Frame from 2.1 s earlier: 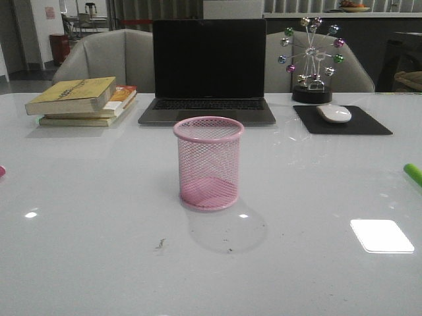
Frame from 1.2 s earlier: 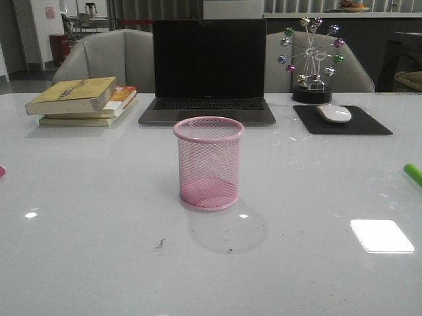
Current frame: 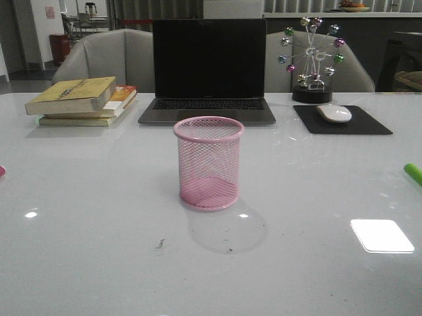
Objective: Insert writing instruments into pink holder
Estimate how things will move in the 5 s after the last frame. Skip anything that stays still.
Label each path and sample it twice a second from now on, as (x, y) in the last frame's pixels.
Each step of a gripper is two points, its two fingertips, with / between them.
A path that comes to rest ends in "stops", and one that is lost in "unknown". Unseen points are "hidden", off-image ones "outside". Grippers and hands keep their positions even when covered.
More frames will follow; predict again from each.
green marker: (419, 178) (419, 178) (419, 178) (419, 178) (419, 178) (396, 145) (332, 89) (229, 122) (206, 146) (205, 149) (205, 149)
robot's right gripper: outside outside outside (407, 172)/outside (402, 179)/outside (408, 175)/outside (298, 14)/(317, 15) (194, 70)/(213, 69) (205, 13)/(242, 15) (395, 42)/outside (411, 57)/outside

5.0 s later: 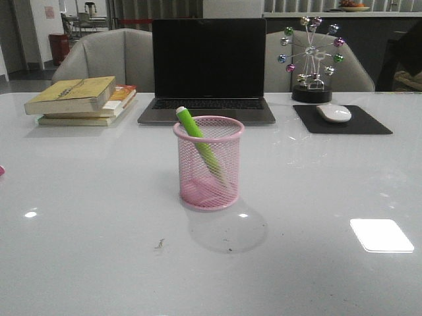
pink marker: (1, 172) (1, 172) (1, 172) (1, 172) hidden (57, 118) (181, 60) (220, 103) (216, 149) (215, 153) (215, 153)
robot's left gripper: outside outside outside outside outside (34, 81)/(48, 80) (184, 5)/(200, 2) (236, 58)/(252, 59) (238, 53)/(273, 57) (90, 34)/(117, 48) outside
robot's right gripper: (411, 57)/outside (411, 57)/outside (411, 57)/outside (411, 57)/outside (411, 57)/outside (411, 57)/outside (411, 57)/outside (411, 57)/outside (411, 57)/outside (408, 53)/outside outside

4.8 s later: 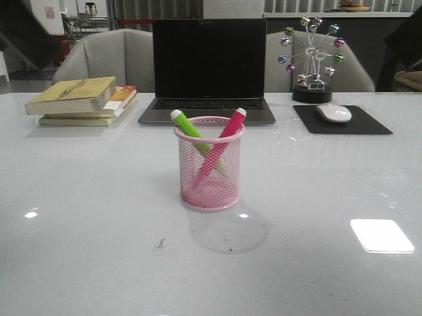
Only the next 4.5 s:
robot's left gripper: outside/(20, 51) outside outside outside outside outside stops
robot's right gripper: (408, 50)/outside outside outside outside outside outside outside outside outside outside

